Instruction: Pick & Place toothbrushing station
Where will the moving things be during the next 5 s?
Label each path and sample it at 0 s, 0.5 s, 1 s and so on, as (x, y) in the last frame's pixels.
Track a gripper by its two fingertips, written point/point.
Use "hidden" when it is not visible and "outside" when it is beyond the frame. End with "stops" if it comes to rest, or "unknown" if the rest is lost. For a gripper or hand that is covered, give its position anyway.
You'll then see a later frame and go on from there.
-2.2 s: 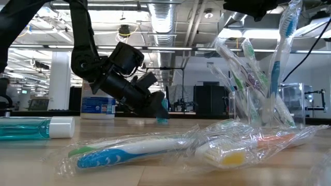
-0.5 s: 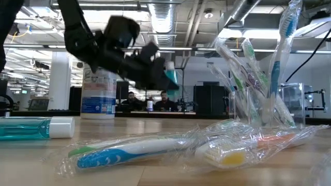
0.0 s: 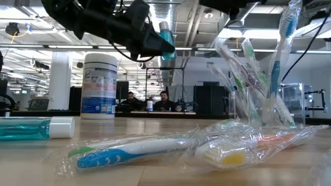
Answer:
small teal mouthwash bottle: (167, 41) (166, 37) (166, 37) (166, 37) (166, 37) (166, 37) (166, 36) (166, 36) (174, 35) (199, 33) (224, 31)
robot's right gripper: outside/(199, 3) (179, 6)/(181, 12) (168, 12)/(170, 18) (167, 15)/(169, 21) (166, 15)/(169, 23) (152, 21)/(155, 27) (153, 24)/(154, 27) (152, 21)/(154, 25) (154, 20)/(155, 23) (185, 11)/(186, 15) (213, 17)/(213, 21)

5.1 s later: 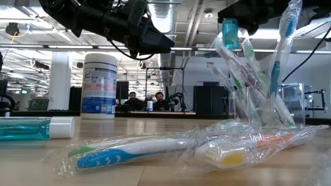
small teal mouthwash bottle: (230, 30) (241, 40) (245, 49) (249, 54) (252, 57) (255, 60) (257, 64) (256, 67) (254, 72) (254, 83) (255, 88)
robot's right gripper: (218, 17)/(218, 21) (229, 28)/(229, 31) (232, 37)/(232, 39) (235, 39)/(236, 41) (238, 47)/(238, 49) (245, 47)/(245, 49) (246, 54)/(247, 56) (245, 54)/(245, 57) (240, 58)/(240, 60) (240, 69)/(240, 71) (244, 68)/(244, 70)

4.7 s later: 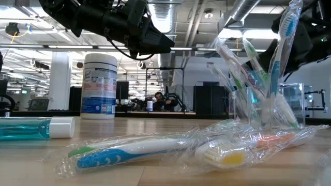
small teal mouthwash bottle: (254, 85) (255, 89) (256, 95) (256, 102) (256, 106) stops
robot's left gripper: (171, 50)/(174, 45) (171, 50)/(174, 45) (171, 50)/(174, 45) (171, 50)/(174, 45) (171, 50)/(174, 45) (171, 50)/(174, 45) (173, 44)/(174, 37) (162, 50)/(161, 41) (124, 72)/(117, 58) (46, 94)/(31, 72) (9, 106)/outside
robot's right gripper: (242, 68)/(242, 70) (246, 68)/(246, 71) (245, 75)/(245, 77) (244, 78)/(244, 80) (245, 77)/(244, 81) (245, 68)/(244, 72) (248, 52)/(246, 57) (251, 22)/(248, 28) (243, 10)/(241, 15) (243, 7)/(240, 13) outside

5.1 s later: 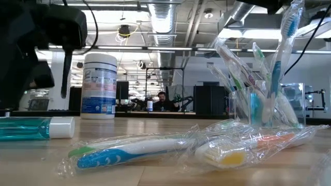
small teal mouthwash bottle: (29, 128) (29, 128) (29, 128) (29, 128) (29, 128) (30, 128) (40, 127) (71, 107) (112, 75) (155, 49) (186, 8)
robot's left gripper: (3, 103)/outside (19, 73)/(8, 60) outside (7, 104)/outside (17, 112)/outside (4, 148)/outside (26, 143)/(14, 146) (49, 128)/(43, 128) (103, 85)/(103, 83) (147, 60)/(149, 57) (184, 21)/(187, 14)
robot's right gripper: outside outside outside outside outside outside outside outside outside outside/(234, 1) outside

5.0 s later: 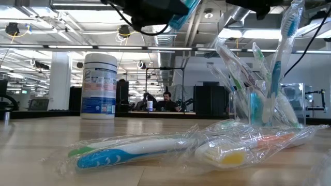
small teal mouthwash bottle: (186, 8) (195, 3) (197, 1) (197, 0) (197, 0) (197, 0) (199, 1) (206, 2) (218, 8) (232, 16) (242, 29)
robot's left gripper: (184, 21)/(187, 14) (196, 11)/(199, 3) (199, 5)/outside outside outside outside (200, 0)/outside (200, 1)/outside (199, 7)/outside (196, 14)/(199, 4) (196, 15)/(199, 4)
robot's right gripper: outside outside outside outside outside outside outside outside outside outside (235, 11)/(235, 15)

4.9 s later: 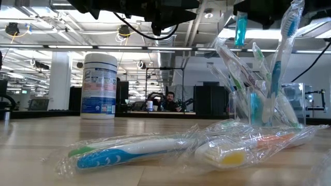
small teal mouthwash bottle: (241, 26) (248, 43) (251, 56) (252, 67) (252, 69) (252, 70) (248, 74) (245, 84) (245, 86) (245, 104) (245, 104)
robot's right gripper: (234, 8)/(233, 12) (240, 26)/(241, 28) (243, 40)/(243, 43) (242, 52)/(242, 54) (242, 53)/(242, 56) (241, 52)/(241, 55) (237, 53)/(237, 56) (234, 63)/(234, 65) (234, 66)/(234, 68) (234, 66)/(234, 68) (235, 49)/(234, 51)

